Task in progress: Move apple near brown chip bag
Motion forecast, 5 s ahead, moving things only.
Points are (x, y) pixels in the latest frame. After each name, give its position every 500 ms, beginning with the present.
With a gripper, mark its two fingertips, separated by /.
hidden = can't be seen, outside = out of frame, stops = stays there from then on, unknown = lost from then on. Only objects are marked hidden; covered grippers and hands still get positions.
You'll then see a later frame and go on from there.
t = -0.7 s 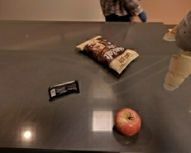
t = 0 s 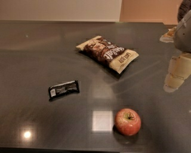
red apple: (128, 122) (128, 122) (128, 122) (128, 122) (128, 122) (128, 121) (129, 121) (129, 113) (130, 91) (129, 73) (131, 69)
robot gripper: (160, 40)/(168, 91) (148, 50)/(164, 104) (135, 63)/(159, 121) (124, 78)/(154, 139) (115, 91)/(147, 152) (115, 97)/(141, 148) (116, 104)/(134, 143) (117, 101)/(130, 131) (117, 79)/(129, 106) (119, 63)/(126, 86) (123, 59)/(127, 79)

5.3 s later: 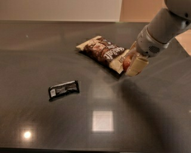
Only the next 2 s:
red apple: (132, 65) (136, 65) (138, 66) (138, 67) (139, 68)
robot gripper: (125, 57)/(127, 75) (129, 57)/(130, 74) (132, 55)/(132, 75) (135, 51)/(133, 76) (138, 48)/(135, 78)

